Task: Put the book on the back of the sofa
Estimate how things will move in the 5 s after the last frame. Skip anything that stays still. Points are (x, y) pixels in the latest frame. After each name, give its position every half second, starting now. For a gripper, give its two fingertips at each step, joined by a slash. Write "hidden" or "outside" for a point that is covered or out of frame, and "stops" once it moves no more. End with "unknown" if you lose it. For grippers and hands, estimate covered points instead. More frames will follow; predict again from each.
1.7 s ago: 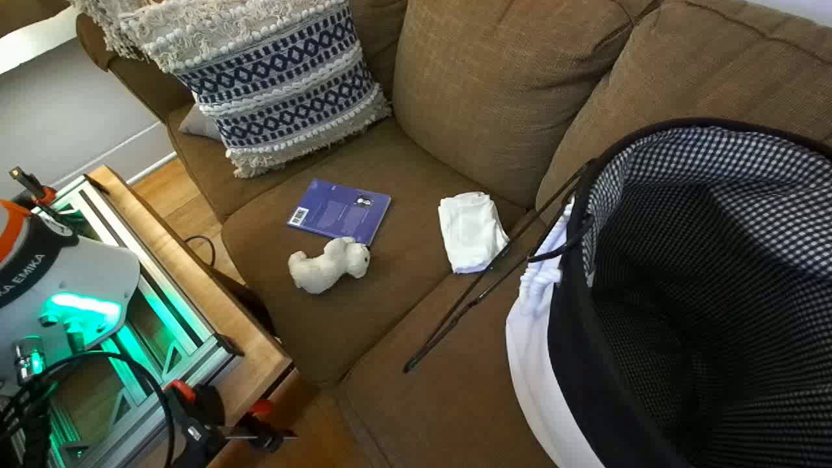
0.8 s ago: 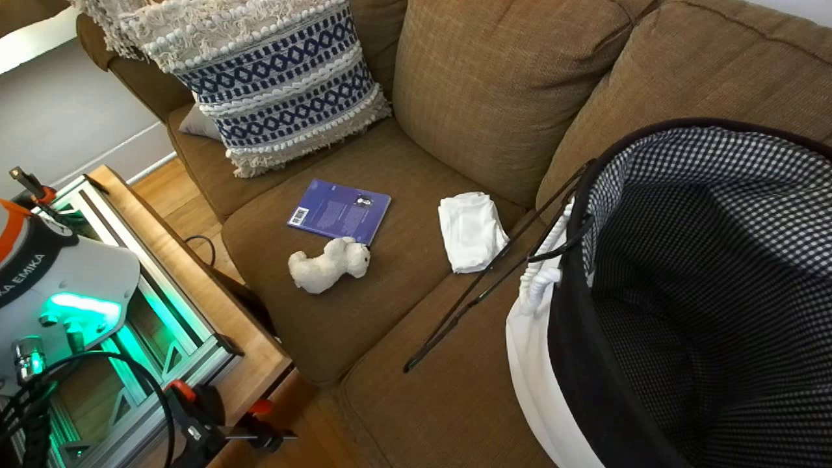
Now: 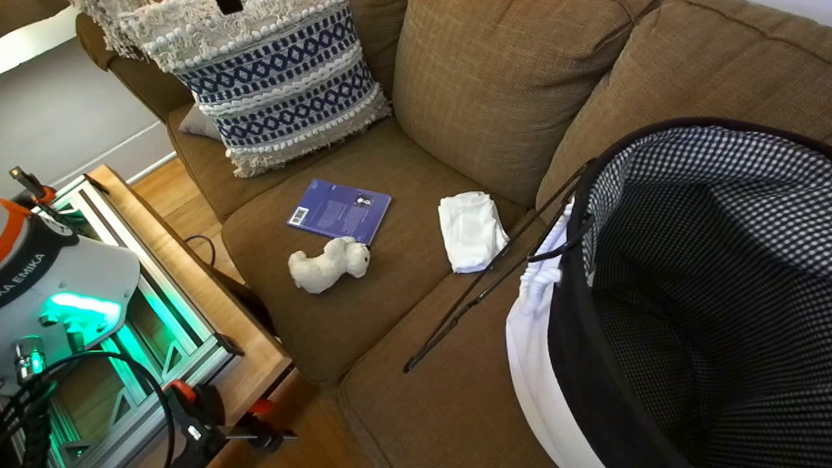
gripper: (237, 12)/outside (309, 91)/(290, 59) (319, 97)/(294, 66) (367, 172)/(330, 146) (368, 186)/(332, 166) (379, 180)/(345, 162) (396, 195)/(362, 179) (397, 194)/(362, 179) (392, 234)/(357, 221) (393, 222)/(359, 211) (388, 199)/(357, 183)

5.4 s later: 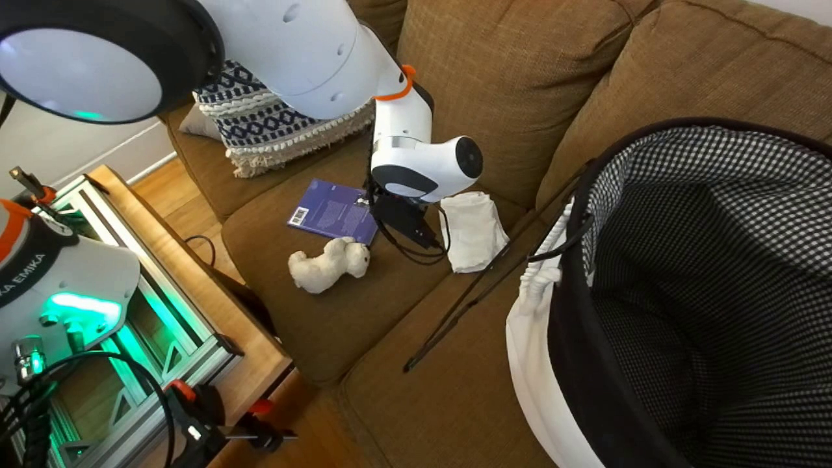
purple book: (339, 212) (339, 212) (334, 210) (320, 204) (308, 186) (320, 142) (324, 121) (327, 47) (339, 11) hidden hidden
gripper: (396, 216)/(368, 198) (383, 228)/(358, 209) (372, 221)/(351, 207) (346, 210)/(340, 207) (331, 189)/(328, 187) (345, 155)/(340, 153) (343, 132)/(339, 130) (347, 54)/(341, 52) outside outside outside

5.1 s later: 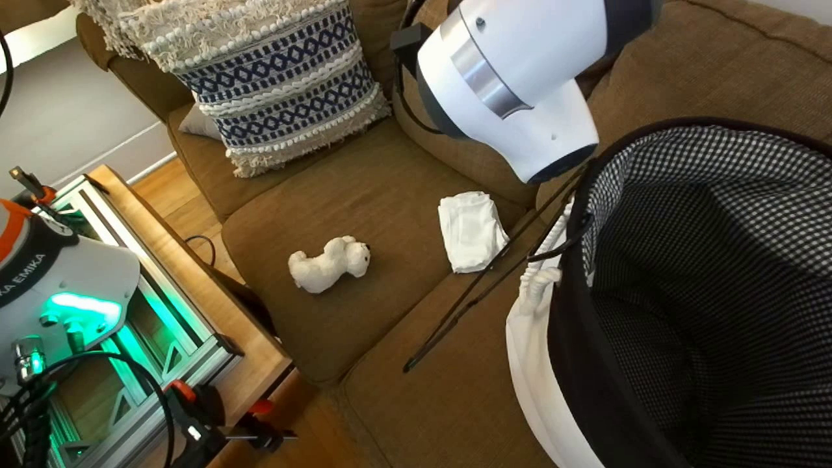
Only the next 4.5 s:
gripper: outside outside outside outside outside outside outside outside (606, 10)/outside (618, 65)/(633, 7)

